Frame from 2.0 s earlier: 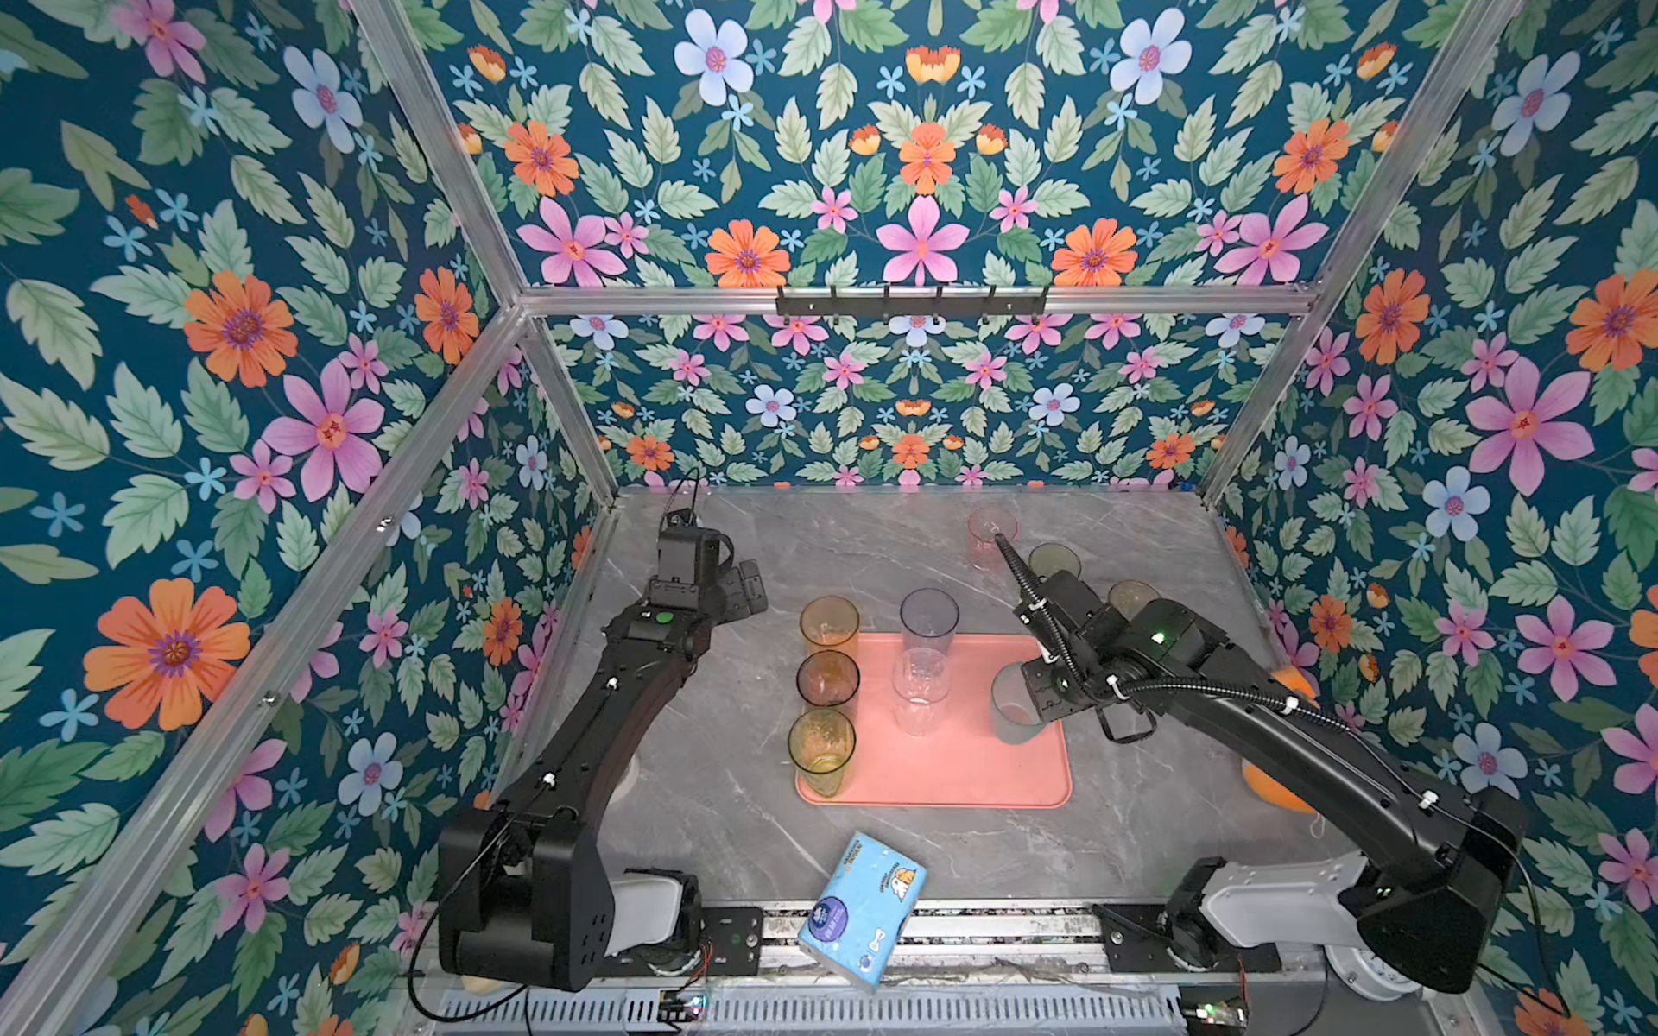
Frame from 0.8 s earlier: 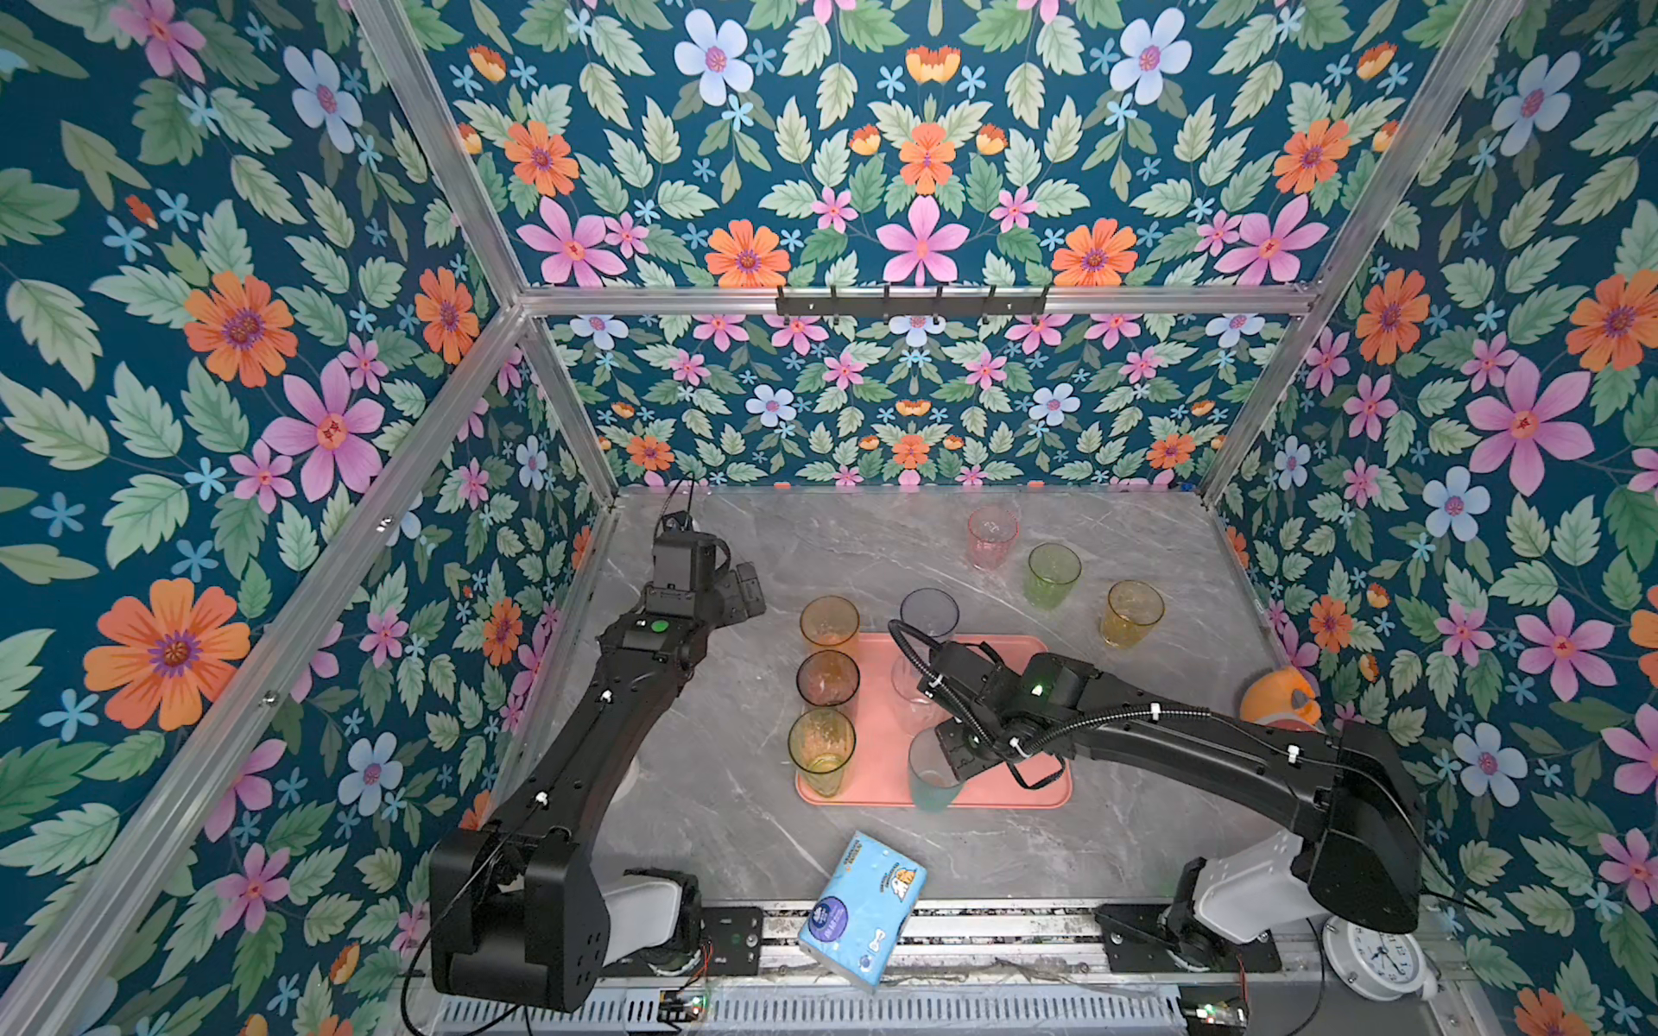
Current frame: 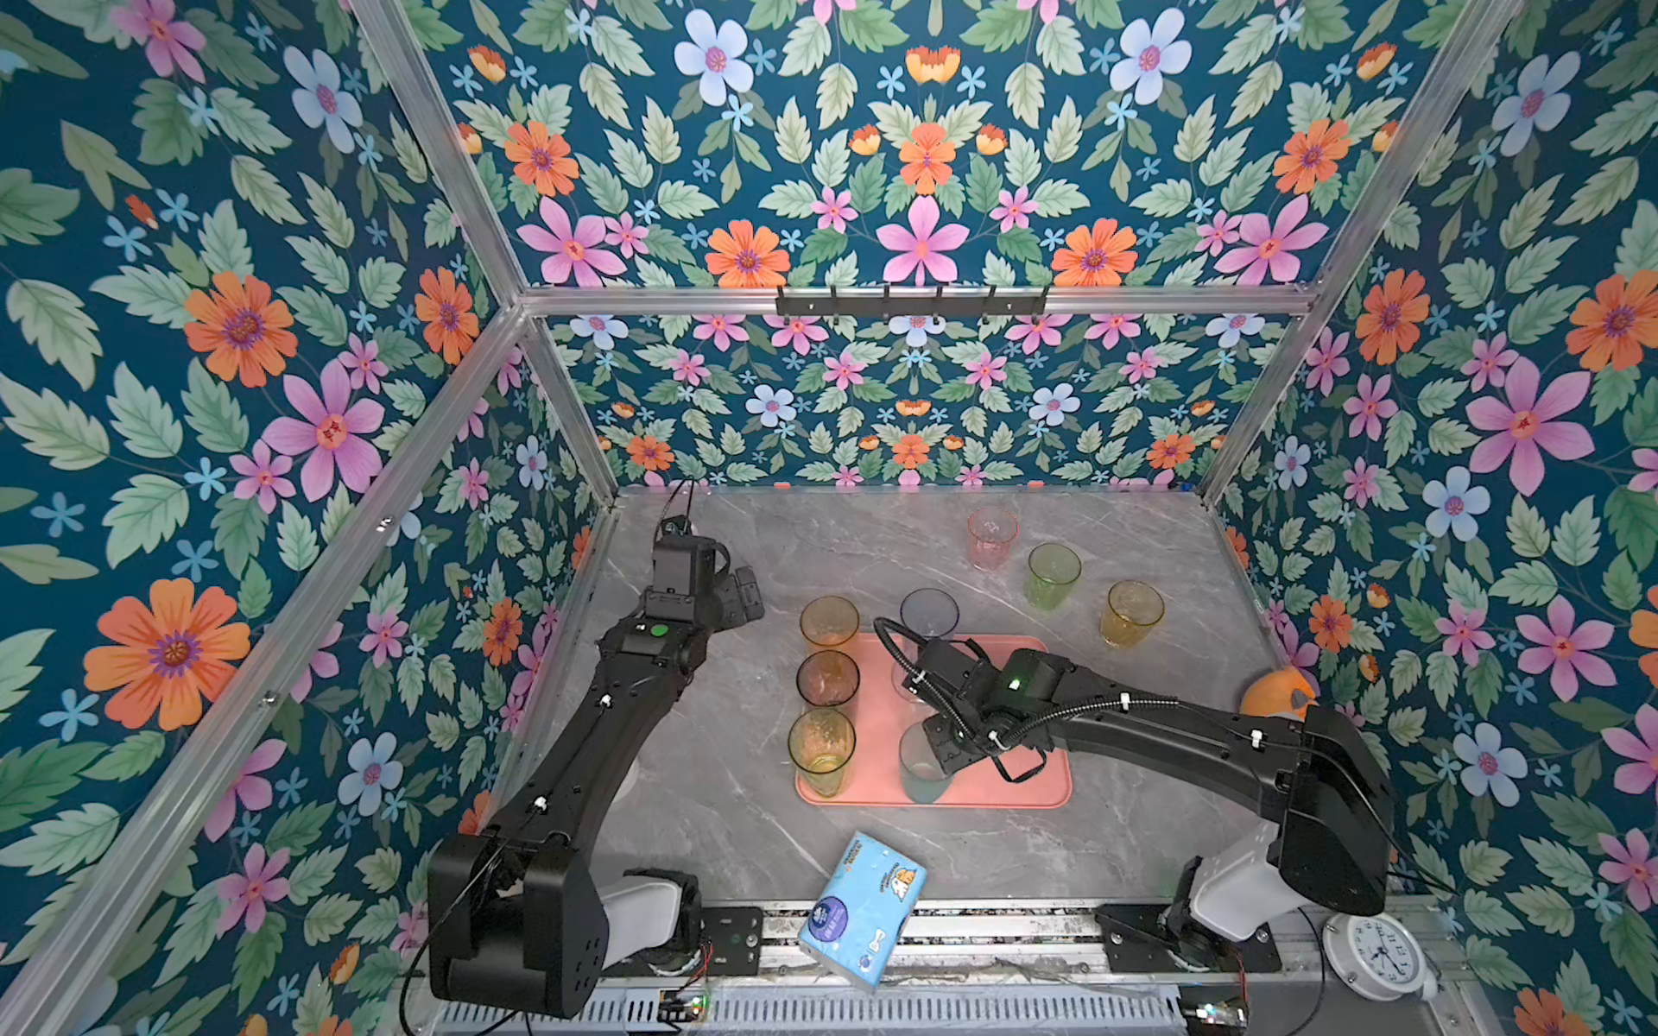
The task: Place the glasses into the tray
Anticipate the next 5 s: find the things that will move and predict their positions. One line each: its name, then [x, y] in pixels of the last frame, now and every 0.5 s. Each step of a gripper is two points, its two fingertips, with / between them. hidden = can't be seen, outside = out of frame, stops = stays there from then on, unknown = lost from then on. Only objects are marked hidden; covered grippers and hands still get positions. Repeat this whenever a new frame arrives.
right gripper: [940, 751]/[951, 743] [940, 751]/[951, 743] [935, 754]/[953, 741] [939, 738]/[958, 725] [966, 694]/[981, 681] [991, 578]/[1006, 568] [1011, 545]/[1027, 534] [1016, 525]/[1034, 516] [1011, 524]/[1029, 519] [1004, 530]/[1022, 527] [1003, 531]/[1019, 528]

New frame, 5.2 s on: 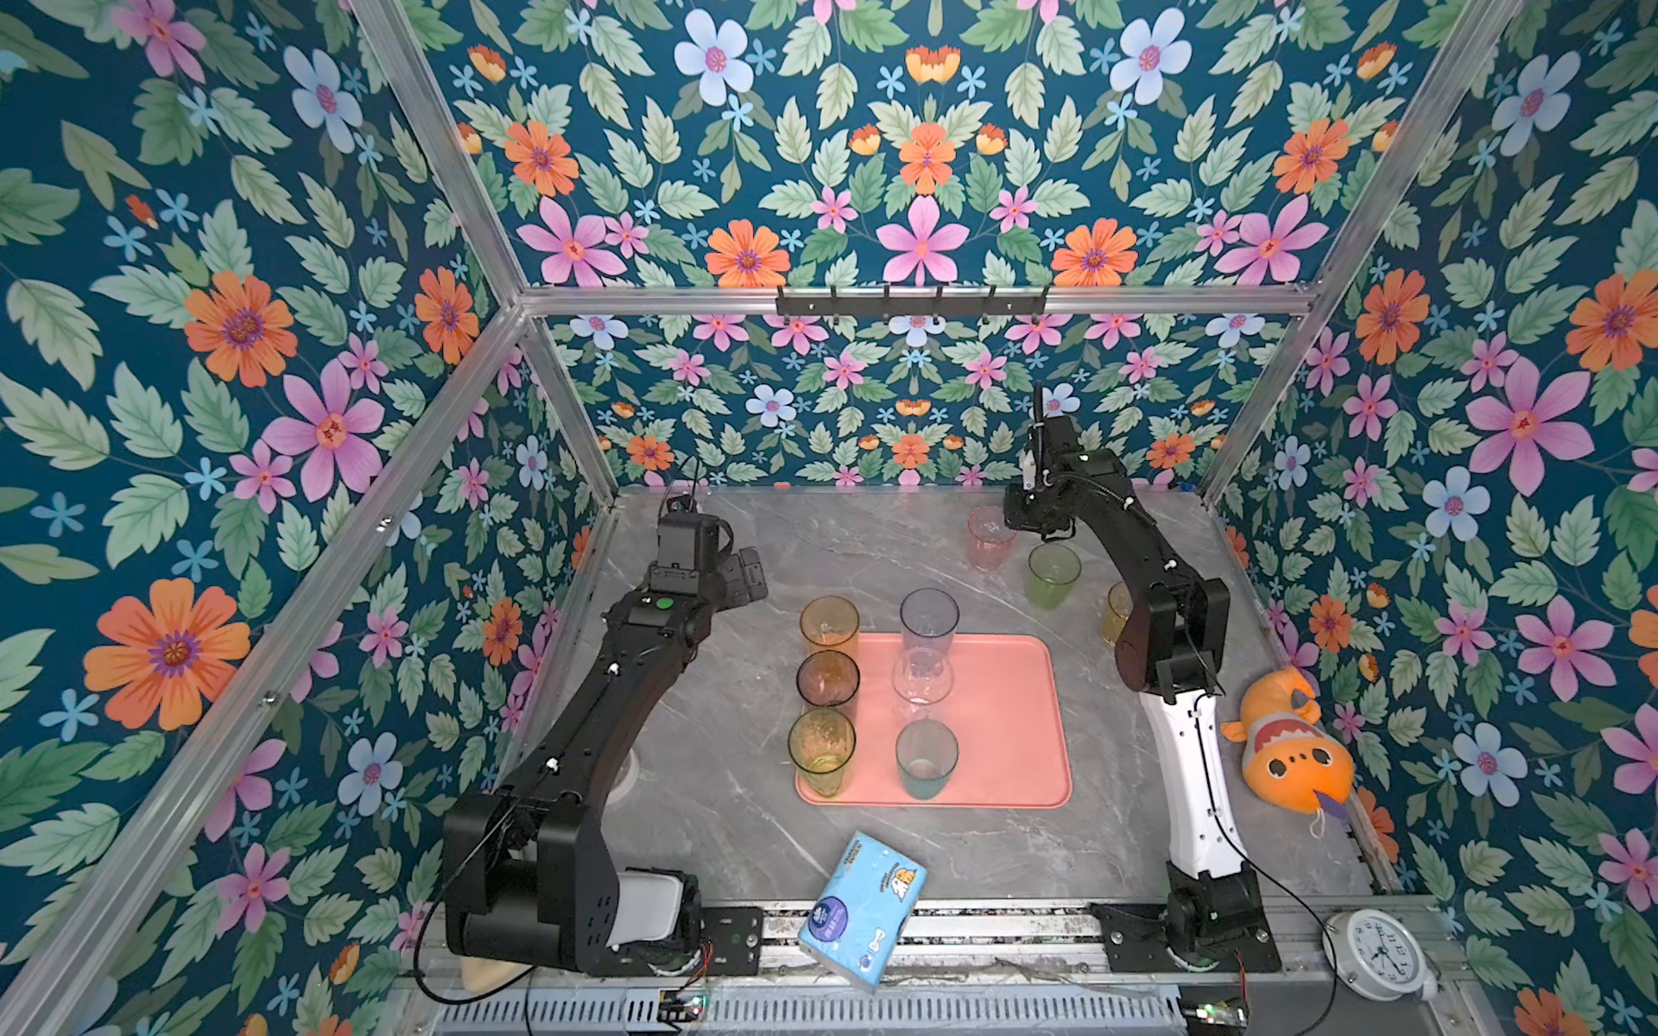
pink glass: [987, 534] [985, 534] [990, 521] [997, 505] [1003, 523] [1005, 570] [992, 624] [993, 638] [995, 647] stops
right gripper: [1003, 531]/[1018, 528] [1003, 531]/[1014, 528] [1008, 518]/[1018, 515] [1016, 500]/[1026, 497] [1021, 518]/[1031, 515] [1026, 565]/[1036, 562] [1013, 622]/[1023, 619] [1013, 633]/[1023, 630] [1013, 642]/[1023, 640] stops

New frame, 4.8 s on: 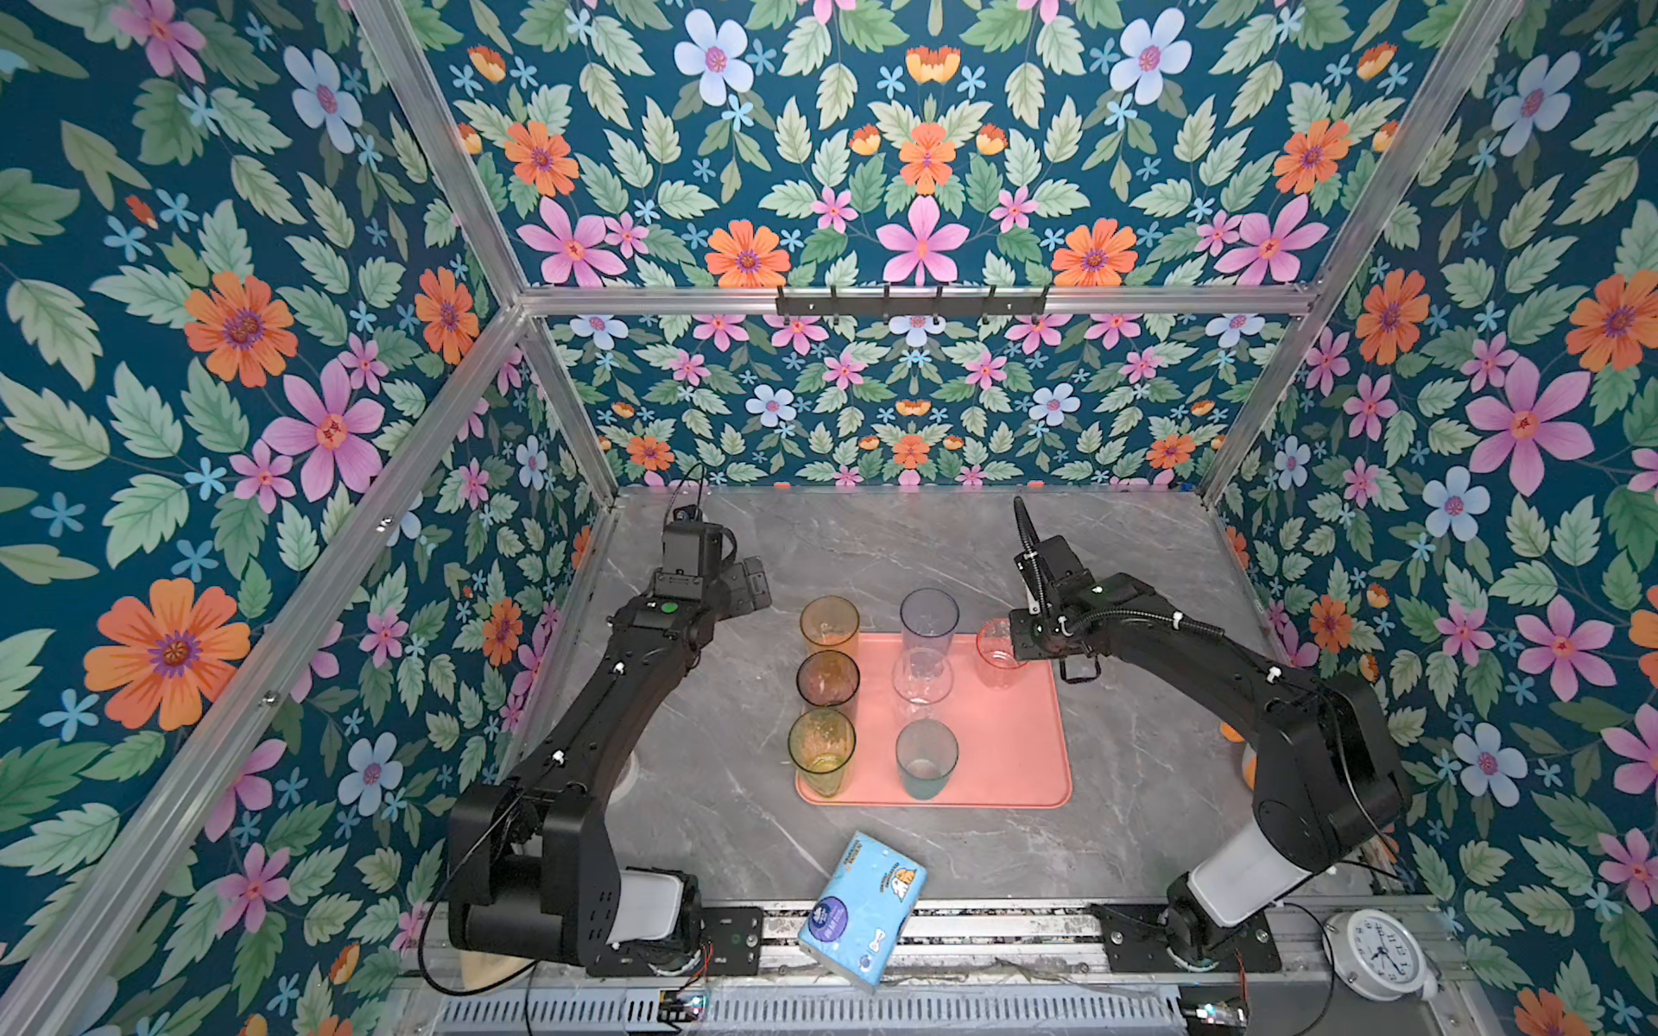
right gripper: [1018, 647]/[1028, 645] [1013, 645]/[1031, 640] [1015, 624]/[1033, 616] [1041, 587]/[1060, 581] [1065, 557]/[1083, 552] [1067, 553]/[1086, 549] [1064, 560]/[1082, 556] [1063, 561]/[1080, 559] [1065, 560]/[1079, 558] [1067, 559]/[1078, 557] [1082, 544]/[1093, 542]

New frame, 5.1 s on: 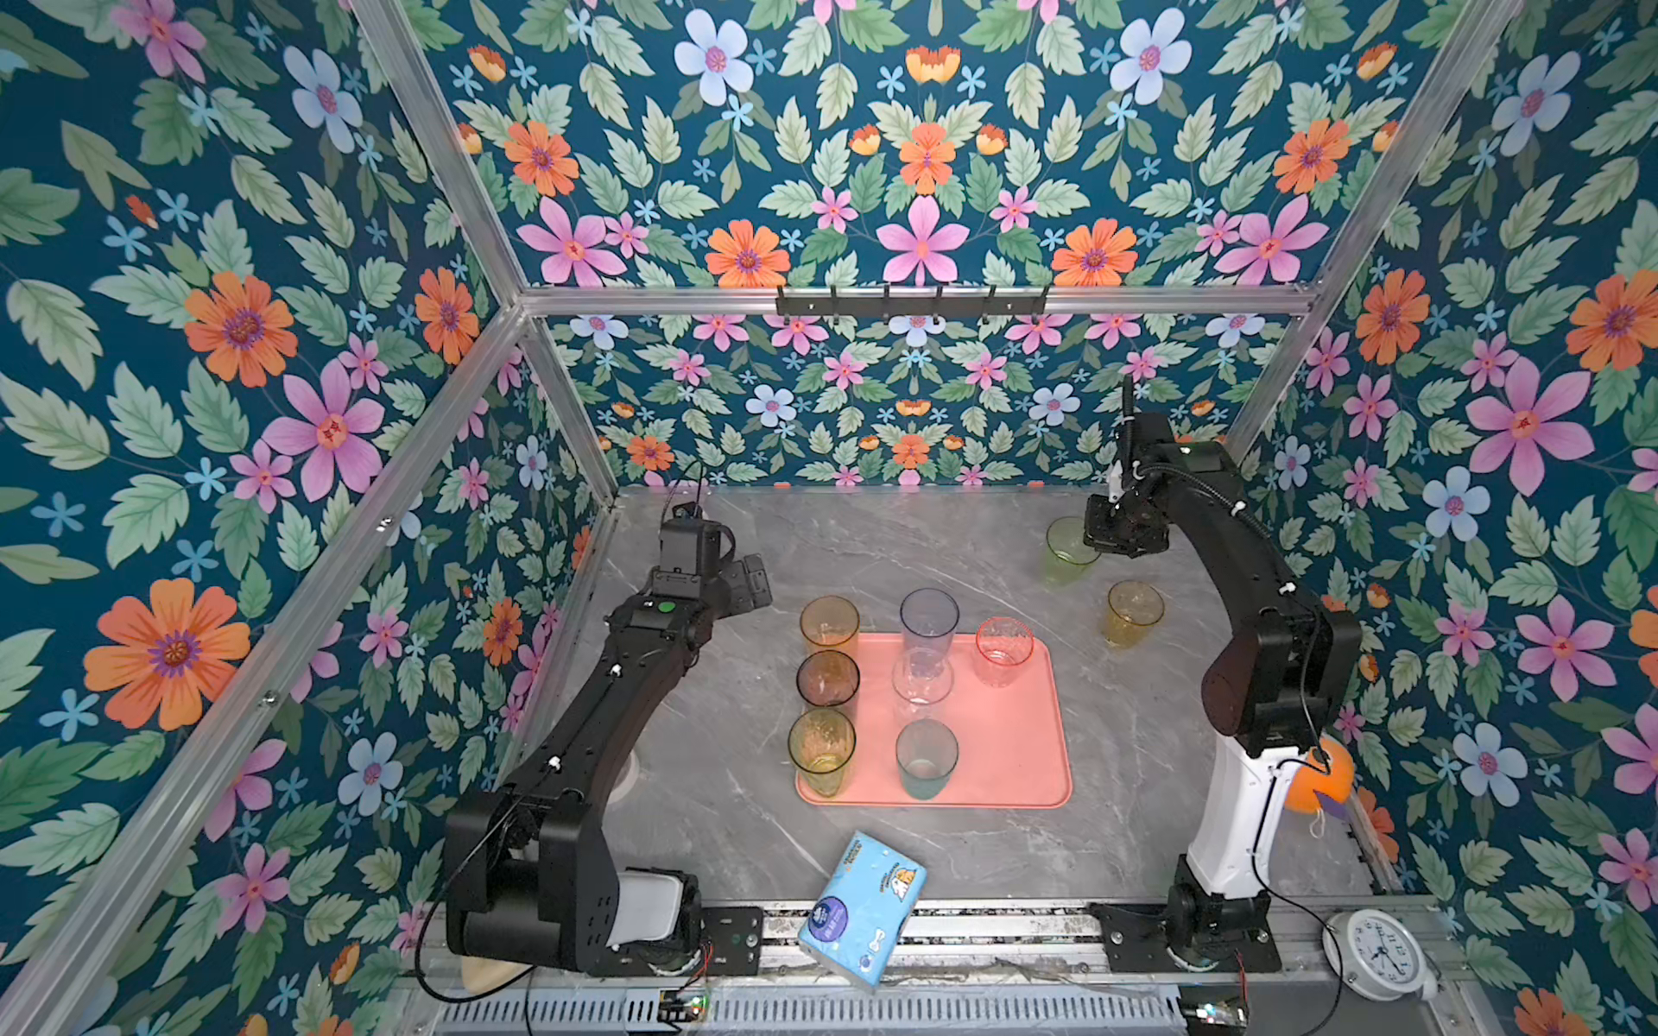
green glass: [1067, 549] [1083, 583] [1079, 628] [1069, 666] [1039, 692] [1017, 700] stops
right gripper: [1085, 541]/[1096, 539] [1101, 572]/[1111, 570] [1097, 618]/[1107, 613] [1089, 656]/[1099, 651] [1060, 684]/[1070, 679] [1038, 692]/[1048, 687] [1031, 699]/[1042, 694] [1027, 697]/[1037, 692] [1022, 693]/[1038, 685] [1027, 673]/[1045, 665] [1070, 629]/[1088, 622]

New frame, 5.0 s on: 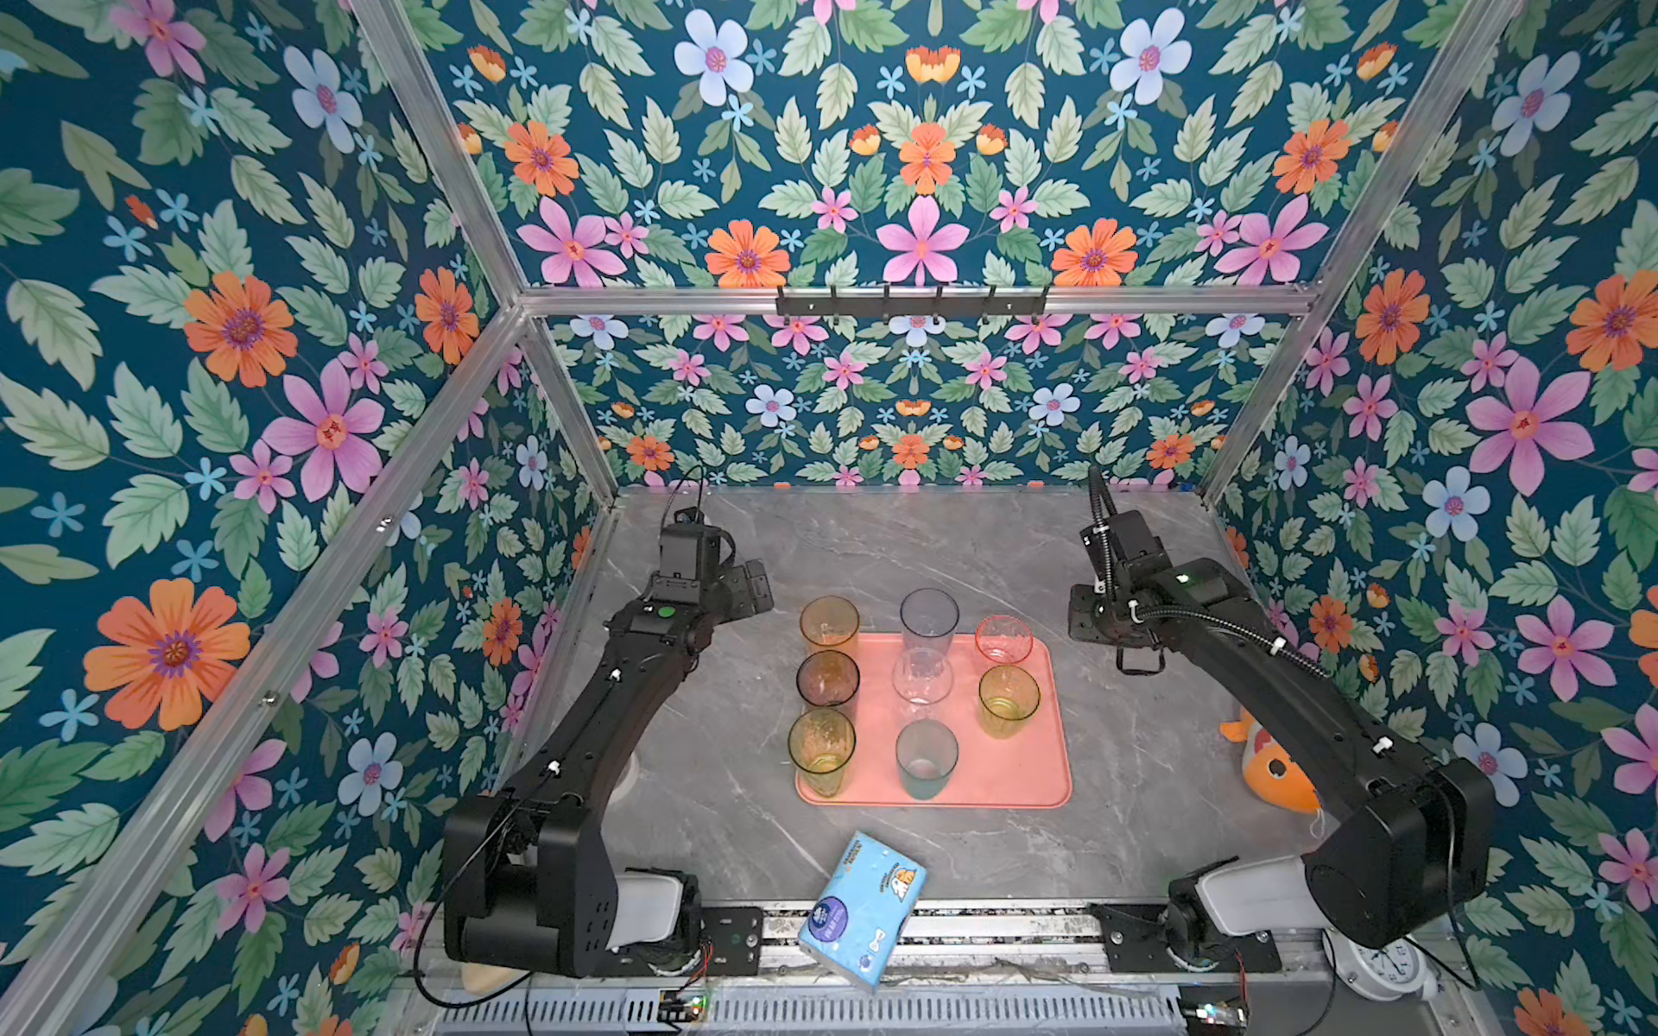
amber glass: hidden [1130, 614] [1130, 614] [1129, 614] [1125, 615] [1122, 619] [1122, 618] [1124, 610] [1121, 597] [1101, 616] [1073, 679]
right gripper: [1070, 629]/[1088, 622] [1111, 591]/[1130, 588] [1150, 601]/[1168, 601] [1140, 612]/[1159, 612] [1138, 618]/[1154, 618] [1140, 622]/[1150, 622] [1140, 621]/[1150, 621] [1143, 613]/[1153, 613] [1139, 600]/[1150, 600] [1122, 618]/[1132, 617] [1096, 675]/[1106, 673]

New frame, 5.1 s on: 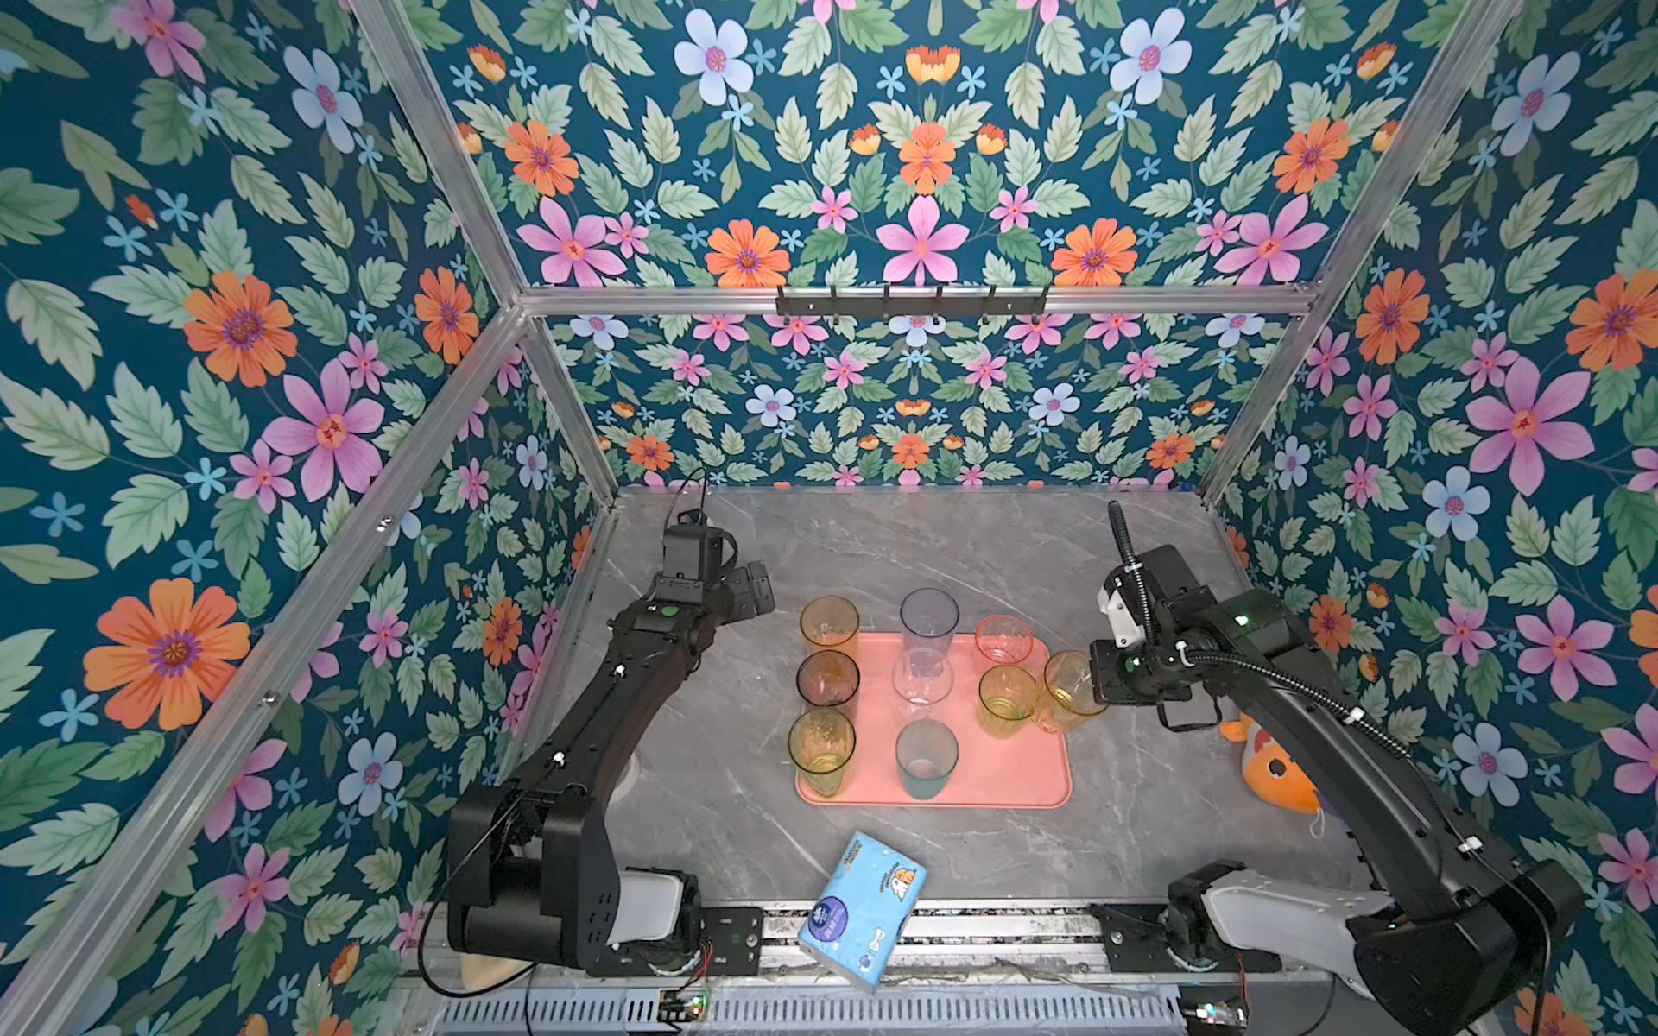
amber glass: [1067, 692] [1045, 732] [1028, 754] [1020, 759] stops
left gripper: [697, 570]/[718, 570] [697, 570]/[718, 570] [697, 570]/[718, 570] [697, 572]/[718, 572] [697, 572]/[718, 572] [697, 573]/[718, 573] [696, 575]/[717, 575] [693, 576]/[714, 576] [678, 550]/[696, 549] [655, 538]/[675, 535] [648, 565]/[673, 559]
right gripper: [1091, 686]/[1101, 684] [1071, 724]/[1081, 722] [1051, 746]/[1061, 744] [1041, 754]/[1051, 749] [1034, 756]/[1044, 751] [1031, 759]/[1041, 754] [1030, 758]/[1042, 753] [1028, 750]/[1046, 742] [1051, 698]/[1069, 690] [1119, 609]/[1139, 603] [1181, 546]/[1205, 544]

